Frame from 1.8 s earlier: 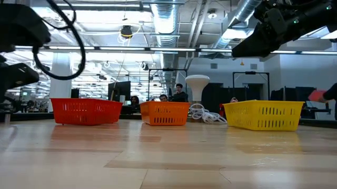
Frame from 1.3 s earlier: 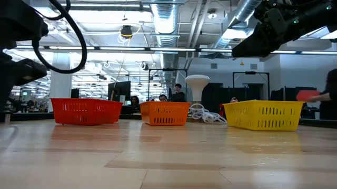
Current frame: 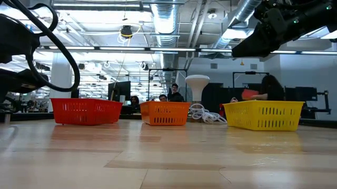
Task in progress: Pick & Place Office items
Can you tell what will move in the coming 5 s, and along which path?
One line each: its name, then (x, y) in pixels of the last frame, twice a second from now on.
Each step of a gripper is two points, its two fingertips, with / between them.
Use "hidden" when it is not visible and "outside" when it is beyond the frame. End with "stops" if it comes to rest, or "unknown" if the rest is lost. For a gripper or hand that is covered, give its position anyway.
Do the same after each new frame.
black wristwatch: hidden hidden (72, 87) (84, 79) (104, 65) (125, 52) (129, 48) (128, 37) (128, 35) (127, 37) (131, 43)
robot's left gripper: outside (16, 112)/(16, 112) (83, 86)/(83, 86) (118, 66)/(118, 67) (132, 52)/(132, 52) (141, 40)/(141, 40) (142, 38)/(142, 38) (140, 28)/(140, 28) stops
robot's right gripper: (232, 52)/(233, 56) (228, 56)/(229, 59) (204, 58)/(205, 63) (173, 61)/(174, 67) (162, 41)/(159, 50) (157, 22)/(154, 34) (134, 35)/(133, 47) (139, 46)/(138, 57) (134, 26)/(132, 37) (132, 19)/(130, 30) (131, 26)/(131, 27)

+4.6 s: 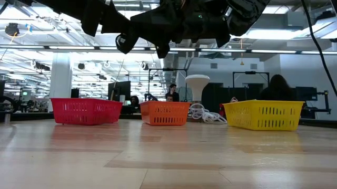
black wristwatch: (127, 37) (132, 44) (138, 51) (143, 64) (156, 76) (182, 68) (213, 61) (246, 78) (261, 79) (262, 96) (261, 103)
robot's right gripper: (132, 20)/(130, 29) (131, 27)/(131, 28) (134, 37)/(134, 38) (139, 54)/(139, 55) (145, 66)/(145, 66) (174, 59)/(174, 59) (204, 50)/(204, 51) (235, 71)/(235, 71) (251, 76)/(251, 76) (251, 98)/(251, 98) (252, 105)/(251, 105)

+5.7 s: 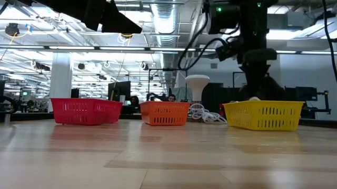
black wristwatch: (256, 104) (255, 106) (258, 110) (261, 114) (264, 117) (266, 119) stops
robot's left gripper: (138, 29)/(140, 30) (138, 29)/(140, 30) (138, 29)/(140, 30) (138, 29)/(140, 30) (138, 29)/(140, 30) (138, 29)/(140, 30) (134, 5)/(134, 2) outside outside outside (77, 2)/outside
robot's right gripper: (254, 96)/(253, 95) (258, 97)/(257, 96) (255, 98)/(255, 97) (257, 98)/(257, 98) (256, 99)/(256, 99) (274, 93)/(270, 94) (267, 62)/(259, 67) (258, 4)/(249, 15) outside/(259, 5) (267, 12)/(259, 21) (269, 19)/(262, 27)

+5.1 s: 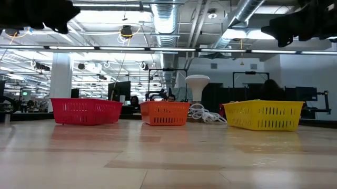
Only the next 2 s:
robot's left gripper: (79, 8)/(72, 3) (88, 24)/(84, 21) (92, 27)/(88, 24) (94, 34)/(90, 31) (95, 39)/(92, 36)
robot's right gripper: (269, 24)/(261, 30) (273, 30)/(264, 35) (274, 40)/(265, 44) (273, 44)/(264, 48) (273, 44)/(264, 48)

